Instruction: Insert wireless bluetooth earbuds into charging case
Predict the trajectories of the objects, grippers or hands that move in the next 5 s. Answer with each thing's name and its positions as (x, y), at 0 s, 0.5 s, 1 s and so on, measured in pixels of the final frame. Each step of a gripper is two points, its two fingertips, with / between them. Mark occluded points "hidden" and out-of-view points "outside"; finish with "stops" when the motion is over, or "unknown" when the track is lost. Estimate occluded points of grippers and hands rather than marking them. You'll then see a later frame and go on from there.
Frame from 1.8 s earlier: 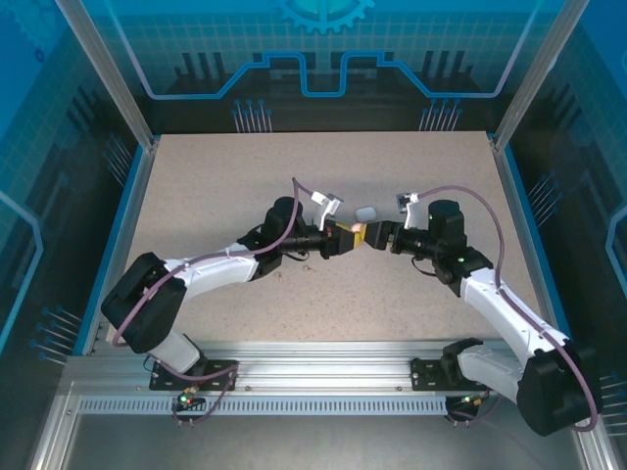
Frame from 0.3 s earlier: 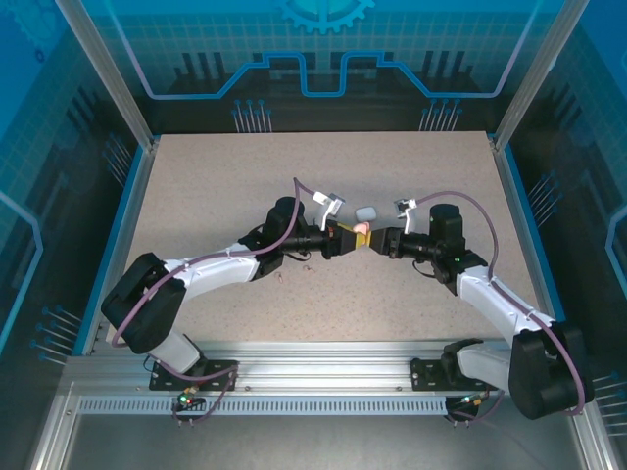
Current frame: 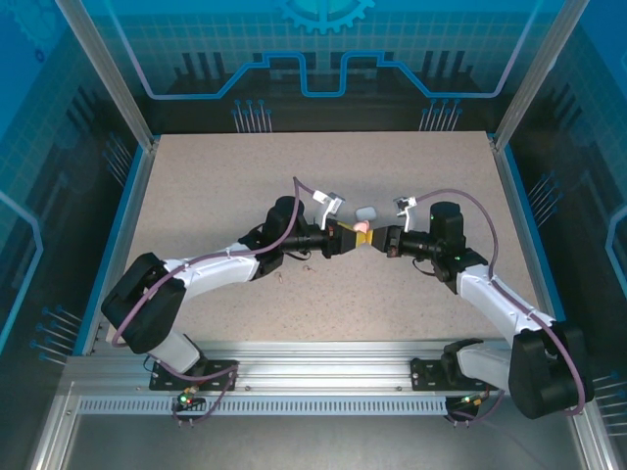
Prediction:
pink round charging case: (361, 229) (366, 224) (360, 218) (350, 210) (344, 210) (339, 211) (336, 210) (336, 207) (335, 205) (321, 204) (291, 189)
robot's left gripper: (361, 230)/(364, 233) (359, 225)/(370, 232) (328, 202)/(349, 217) (325, 203)/(341, 222) (327, 206)/(337, 218) (332, 211)/(338, 219) (333, 214)/(338, 219) (336, 215)/(338, 217) (336, 214)/(338, 216) (323, 214)/(326, 217) (293, 192)/(297, 196)
robot's right gripper: (367, 233)/(367, 233) (371, 227)/(371, 227) (372, 219)/(372, 219) (359, 206)/(359, 206) (351, 206)/(351, 206) (345, 207)/(345, 207) (343, 206)/(344, 206) (344, 204)/(344, 204) (345, 197)/(354, 190) (370, 193)/(391, 188) (345, 248)/(366, 246)

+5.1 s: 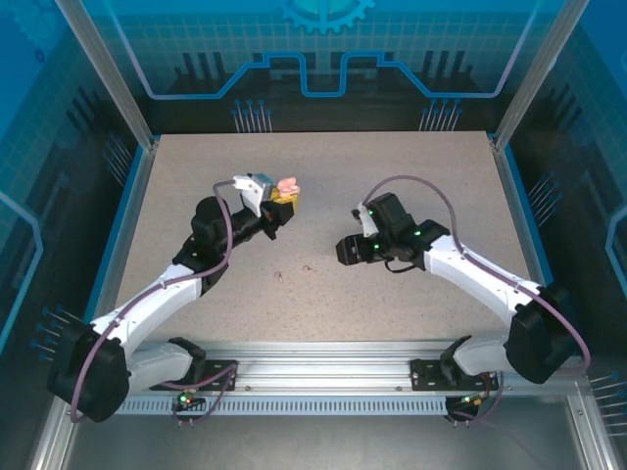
pink round charging case: (287, 187) (255, 164) (222, 155) (217, 154) (215, 154) (214, 154) (214, 154) (218, 155) (237, 164) (280, 181) (308, 180)
robot's left gripper: (289, 189)/(294, 192) (256, 165)/(262, 167) (222, 156)/(230, 156) (217, 155)/(224, 155) (215, 155)/(222, 154) (214, 155)/(221, 155) (215, 155)/(222, 155) (217, 156)/(225, 156) (233, 164)/(240, 165) (285, 185)/(291, 189) (318, 183)/(324, 188)
robot's right gripper: (341, 250)/(362, 248) (292, 257)/(313, 252) (274, 272)/(292, 265) (275, 274)/(289, 269) (273, 276)/(285, 272) (274, 276)/(284, 273) (274, 276)/(283, 273) (277, 275)/(280, 274) (291, 256)/(294, 255) (343, 185)/(347, 184) (344, 161)/(348, 159)

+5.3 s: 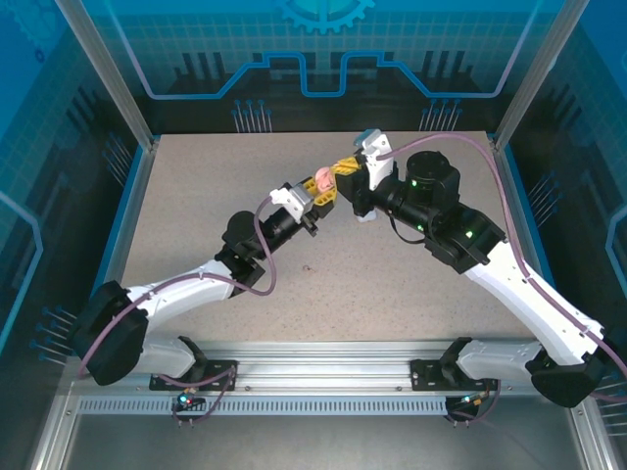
pink round charging case: (325, 179) (327, 179) (329, 180) (331, 181) (332, 184) (334, 184) (335, 185) (336, 186) (328, 183) (318, 180) (303, 176)
small pink earbud: (329, 171) (326, 178) (327, 181) (329, 181) (330, 182) (332, 183) (332, 185) (332, 188) (325, 186) (315, 183) (301, 180)
robot's left gripper: (327, 177)/(333, 182) (330, 178)/(336, 183) (331, 178)/(337, 184) (333, 179)/(338, 185) (335, 181)/(340, 187) (336, 183)/(341, 189) (336, 182)/(342, 188) (337, 184)/(343, 190) (336, 182)/(342, 188) (334, 180)/(339, 186) (300, 173)/(306, 177)
robot's right gripper: (336, 166)/(339, 163) (331, 172)/(335, 169) (335, 177)/(338, 174) (336, 176)/(338, 174) (336, 174)/(338, 173) (339, 176)/(341, 175) (338, 180)/(339, 179) (336, 187)/(338, 185) (331, 187)/(349, 173) (355, 164)/(378, 155) (350, 225)/(372, 226)

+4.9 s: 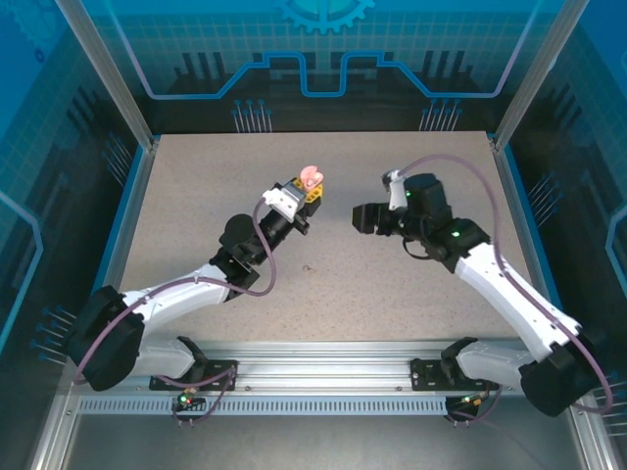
pink round charging case: (311, 177) (275, 173) (256, 172) (255, 172) (256, 172) (256, 172) (256, 172) (256, 172) (262, 174) (279, 180) (301, 186)
small pink earbud: (308, 181) (272, 176) (254, 175) (252, 175) (253, 175) (253, 175) (253, 175) (253, 175) (260, 177) (276, 181) (298, 187)
robot's left gripper: (310, 176)/(317, 180) (273, 171)/(280, 174) (255, 171)/(262, 174) (255, 172)/(263, 175) (256, 172)/(263, 175) (256, 172)/(263, 174) (256, 172)/(263, 174) (256, 172)/(263, 174) (256, 172)/(263, 174) (264, 175)/(271, 179) (303, 185)/(309, 191)
robot's right gripper: (356, 209)/(378, 209) (315, 249)/(334, 245) (296, 251)/(313, 243) (300, 258)/(314, 249) (300, 266)/(311, 258) (303, 270)/(312, 263) (304, 270)/(312, 263) (305, 269)/(311, 264) (309, 266)/(311, 264) (327, 224)/(330, 223) (358, 160)/(364, 159)

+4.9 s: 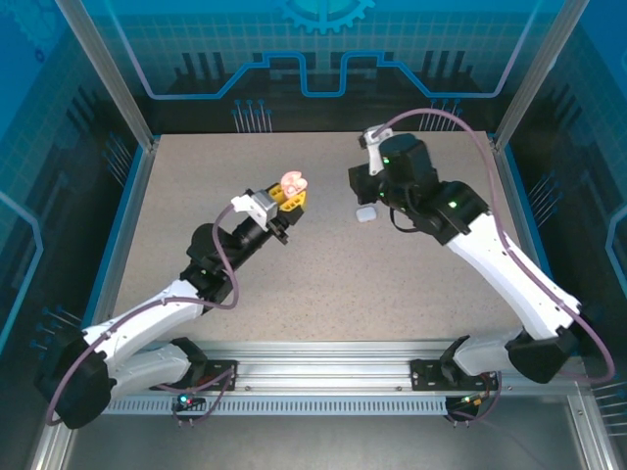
pink round charging case: (293, 184) (324, 187) (332, 185) (331, 184) (331, 184) (331, 184) (331, 184) (330, 186) (329, 190) (338, 209) (342, 212)
small pink earbud: (290, 185) (321, 188) (329, 186) (328, 185) (328, 185) (328, 185) (328, 185) (328, 187) (326, 191) (335, 209) (338, 211)
small pink earbud: hidden hidden (338, 176) (336, 179) hidden hidden hidden hidden (333, 195) (341, 213) (344, 216)
robot's left gripper: (293, 181)/(299, 187) (330, 187)/(335, 193) (332, 182)/(338, 188) (332, 182)/(338, 188) (332, 182)/(338, 188) (332, 182)/(337, 188) (332, 183)/(337, 188) (331, 182)/(337, 187) (329, 184)/(335, 190) (339, 207)/(344, 214) (344, 211)/(348, 217)
robot's right gripper: (354, 169)/(360, 168) (351, 156)/(357, 154) (342, 173)/(347, 171) (340, 173)/(345, 171) (334, 176)/(340, 174) (334, 178)/(339, 177) (335, 179)/(342, 177) (334, 176)/(351, 172) (377, 154)/(402, 154) (350, 157)/(375, 157) (330, 179)/(353, 177)

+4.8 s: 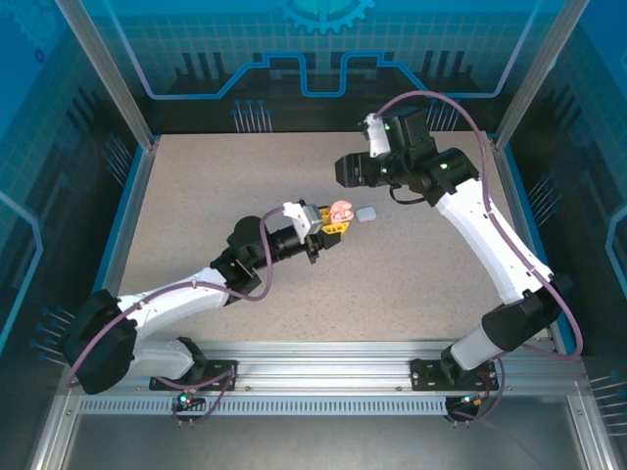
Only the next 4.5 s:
pink round charging case: (341, 211) (343, 213) (341, 213) (335, 222) hidden hidden (327, 226) stops
robot's left gripper: (343, 211)/(347, 218) (346, 214)/(350, 220) (344, 204)/(348, 210) (331, 221)/(336, 224) (331, 224)/(336, 224) (326, 225)/(331, 223) (311, 225)/(335, 218) (255, 184)/(288, 179) (217, 214)/(254, 222) (198, 227)/(234, 229)
robot's right gripper: (339, 167)/(363, 166) (338, 194)/(361, 191) (376, 193)/(402, 195) (383, 248)/(407, 253) (388, 246)/(412, 253) (389, 240)/(412, 246) (390, 233)/(414, 239) (396, 219)/(432, 228) (411, 220)/(449, 225) (428, 220)/(464, 227)

